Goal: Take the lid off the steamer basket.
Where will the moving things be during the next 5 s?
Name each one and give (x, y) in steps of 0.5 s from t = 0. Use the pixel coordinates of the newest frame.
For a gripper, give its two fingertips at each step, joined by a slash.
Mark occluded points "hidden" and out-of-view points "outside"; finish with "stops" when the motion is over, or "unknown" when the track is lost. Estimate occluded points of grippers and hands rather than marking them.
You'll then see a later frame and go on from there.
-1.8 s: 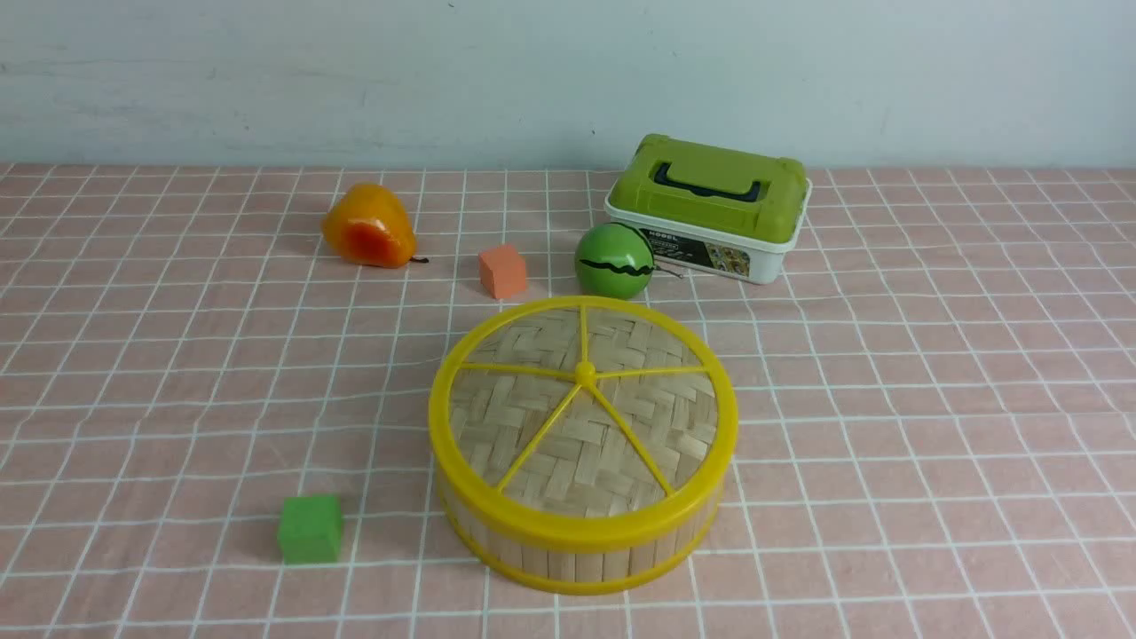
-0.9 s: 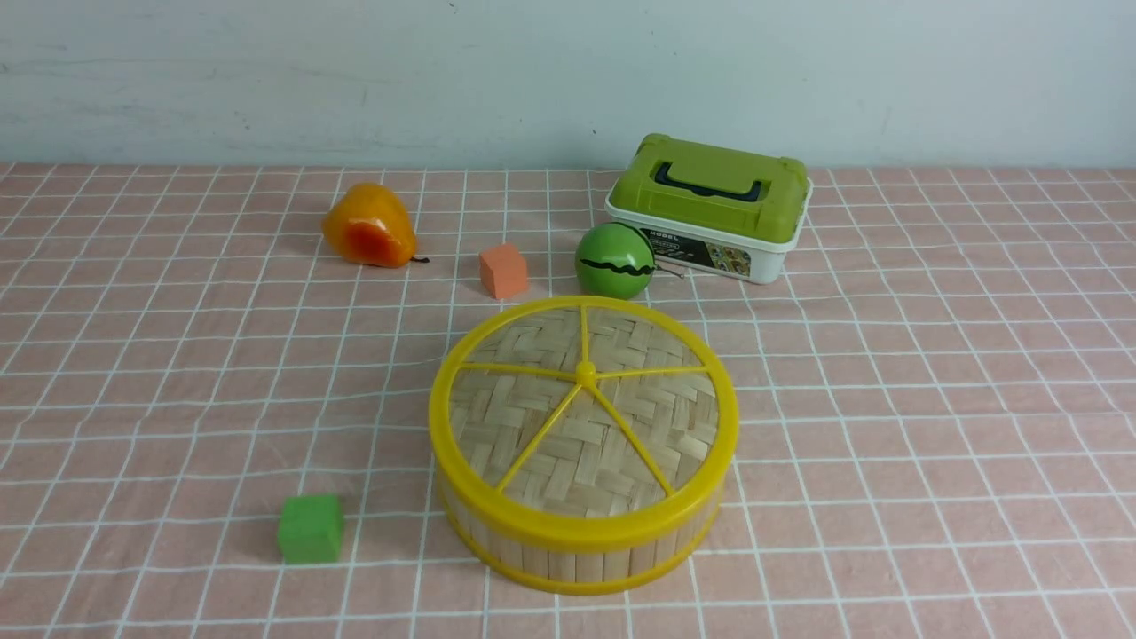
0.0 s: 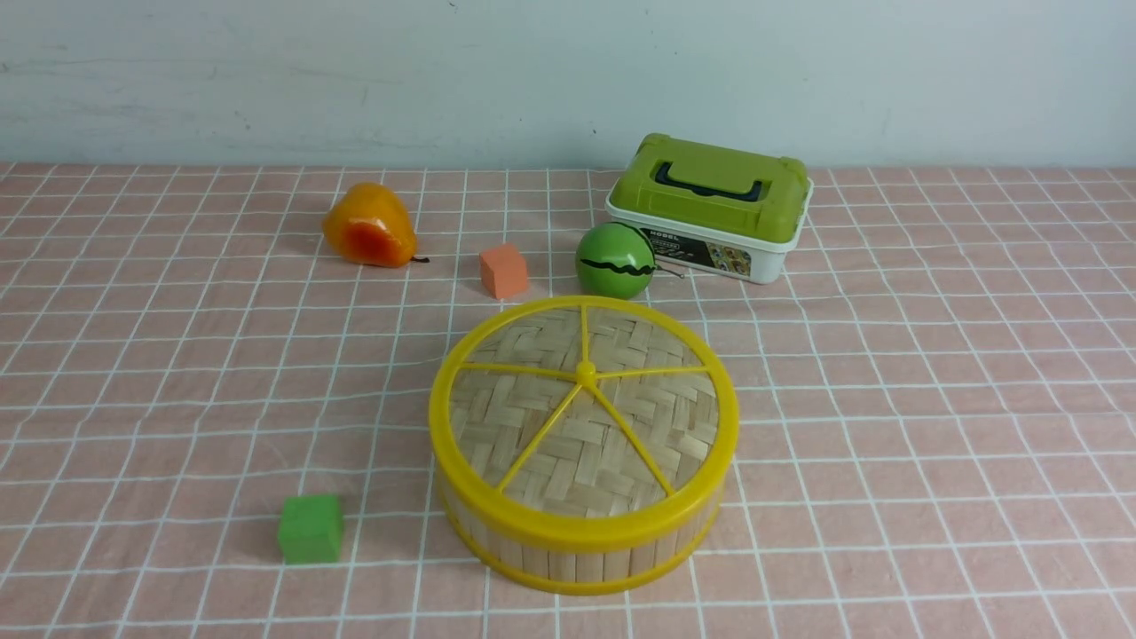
yellow-rimmed woven steamer lid: (584, 417) (584, 417) (584, 417) (584, 417) (584, 417) (584, 417) (584, 417) (584, 417) (765, 300) (888, 366) (908, 457)
robot's right gripper: outside outside outside outside (824, 321)/(827, 319) (620, 353)/(656, 325) (558, 378)/(601, 354) (578, 374)/(588, 368) (664, 215)/(675, 208) (947, 339)/(960, 337) (894, 424)/(912, 422)

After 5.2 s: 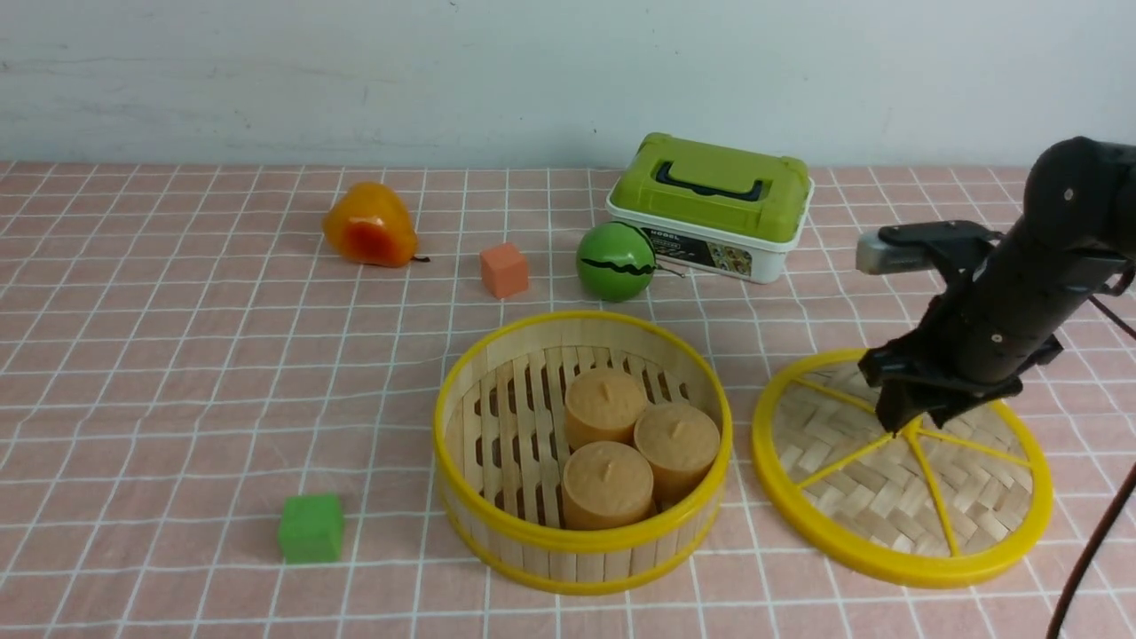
robot's right gripper: (886, 419)/(929, 413) (1085, 183)/(1093, 181) outside outside outside outside outside stops

